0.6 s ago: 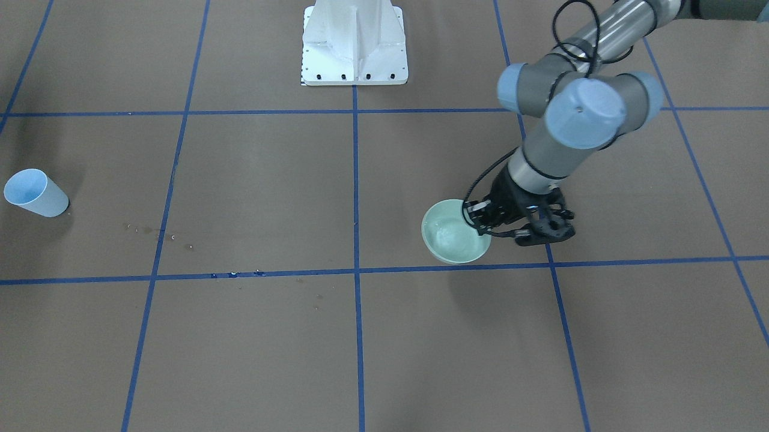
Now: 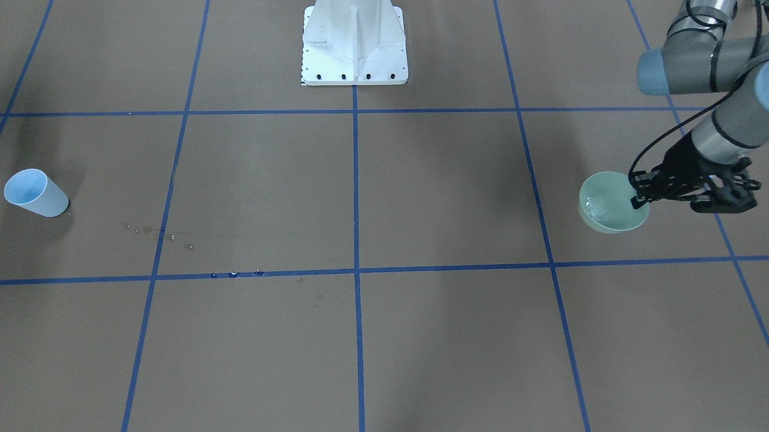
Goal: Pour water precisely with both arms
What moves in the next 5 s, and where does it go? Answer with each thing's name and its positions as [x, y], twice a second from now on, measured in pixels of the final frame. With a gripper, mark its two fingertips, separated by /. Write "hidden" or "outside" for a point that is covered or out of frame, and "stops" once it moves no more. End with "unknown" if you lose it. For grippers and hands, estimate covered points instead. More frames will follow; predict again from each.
pale green bowl: [613, 202] [622, 195] [631, 189] [635, 184] [620, 189] [612, 191] stops
robot's left gripper: [636, 204]/[635, 204] [683, 179]/[682, 179] [682, 177]/[680, 177] [649, 184]/[649, 185] [631, 189]/[630, 190] [644, 186]/[616, 189] [717, 192]/[677, 190] outside outside stops

